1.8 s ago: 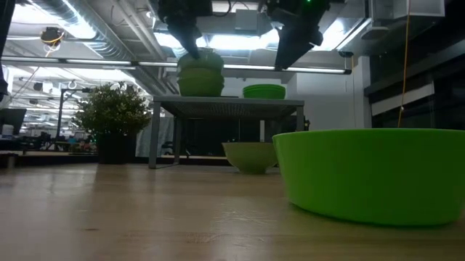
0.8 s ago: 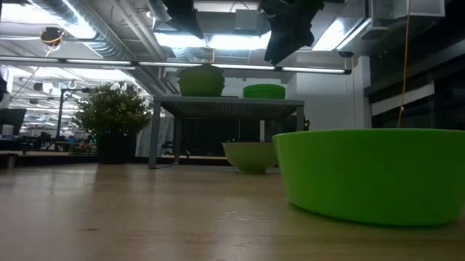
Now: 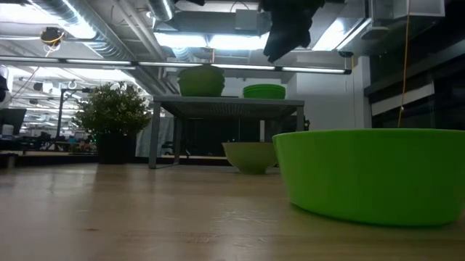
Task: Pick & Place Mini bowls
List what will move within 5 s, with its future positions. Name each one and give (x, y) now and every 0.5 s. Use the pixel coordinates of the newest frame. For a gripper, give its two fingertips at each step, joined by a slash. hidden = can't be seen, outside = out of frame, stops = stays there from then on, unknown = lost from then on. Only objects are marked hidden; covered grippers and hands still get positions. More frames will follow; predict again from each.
robot's left gripper: (204, 4)/outside outside outside outside outside outside outside outside (283, 30)/(269, 28) (303, 93)/(280, 99) (319, 136)/(286, 147)
robot's right gripper: (265, 55)/(269, 61) (291, 49)/(291, 58) (318, 19)/(310, 33) outside/(334, 9) outside/(341, 4) outside/(347, 6) outside outside outside outside outside

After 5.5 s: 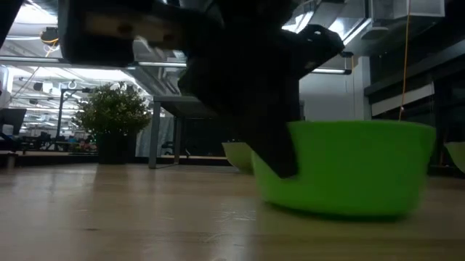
bright green flat-bottomed bowl: (341, 168) (259, 69) hidden hidden hidden hidden hidden hidden hidden (263, 82) (264, 84)
robot's left gripper: (282, 178)/(280, 179) (187, 10)/(187, 10) outside outside outside outside outside outside outside outside outside
robot's right gripper: outside outside outside outside outside outside outside (253, 10)/(254, 10) (255, 55)/(255, 55) (253, 75)/(253, 75) (253, 82)/(255, 82)

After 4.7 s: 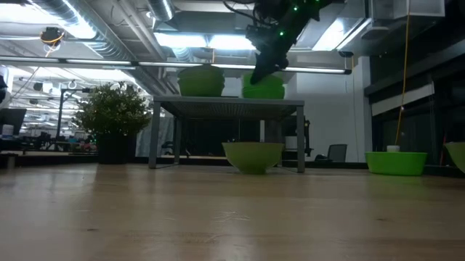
robot's left gripper: outside outside outside outside outside outside (164, 11)/(166, 7) stops
robot's right gripper: (252, 82)/(252, 82) (253, 78)/(256, 78) (268, 45)/(273, 48) (314, 49)/(322, 50) (354, 103)/(365, 102) (371, 144)/(381, 140) (372, 153)/(381, 148) (361, 134)/(372, 132) (379, 129)/(393, 127) (392, 129)/(407, 125) (398, 152)/(415, 151)

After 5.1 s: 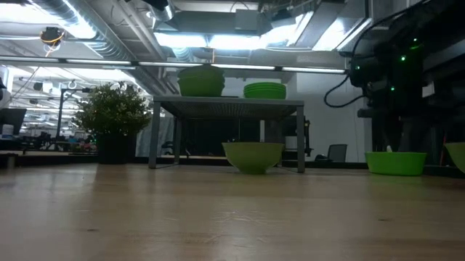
bright green flat-bottomed bowl: (396, 163) (396, 163) (396, 163) (396, 163) (396, 163) (399, 164) (402, 164) (402, 164) (403, 164) (396, 160) (364, 136)
robot's left gripper: (165, 11)/(167, 7) (165, 10)/(168, 7) (165, 10)/(168, 7) (168, 8)/(170, 5) (168, 8)/(170, 5) (168, 8)/(171, 4) (168, 8)/(171, 4) (168, 8)/(171, 4) (168, 8)/(171, 4) (173, 4)/(175, 1) (176, 2)/outside
robot's right gripper: (396, 152)/(412, 151) (385, 136)/(395, 137) (386, 135)/(394, 138) (390, 140)/(398, 141) (389, 154)/(397, 153) (387, 154)/(387, 154) (386, 154)/(386, 154) (384, 154)/(388, 154) (392, 161)/(399, 159) (390, 159)/(391, 159) (348, 120)/(349, 120)

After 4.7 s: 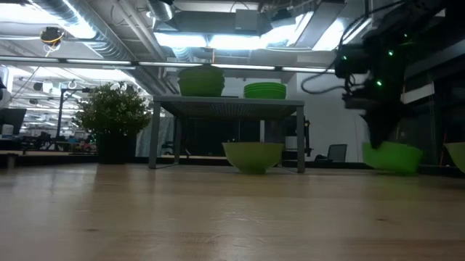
bright green flat-bottomed bowl: (392, 157) (345, 122) (299, 87) (271, 68) (270, 74) (269, 82) stops
robot's left gripper: (173, 4)/(175, 1) (175, 3)/outside (175, 3)/outside (175, 3)/outside (175, 3)/outside (175, 3)/outside (175, 3)/outside (177, 0)/outside outside outside outside
robot's right gripper: (375, 148)/(375, 148) (331, 94)/(331, 94) (291, 54)/(291, 54) (264, 67)/(264, 67) (266, 72)/(266, 72) (269, 74)/(269, 74) (273, 61)/(274, 61) (270, 39)/(271, 42) (279, 32)/(280, 38) outside outside

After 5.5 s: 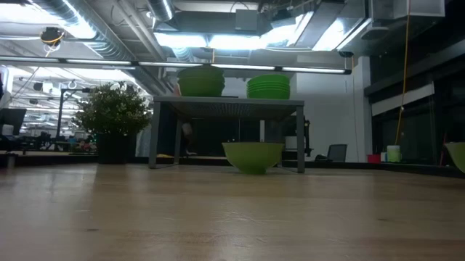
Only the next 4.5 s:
light green round bowl: (461, 157) (461, 157) (461, 157) (461, 156) (460, 152) (419, 108) (316, 34) hidden hidden hidden
robot's right gripper: outside outside outside outside outside (416, 97)/(416, 98) outside outside outside outside

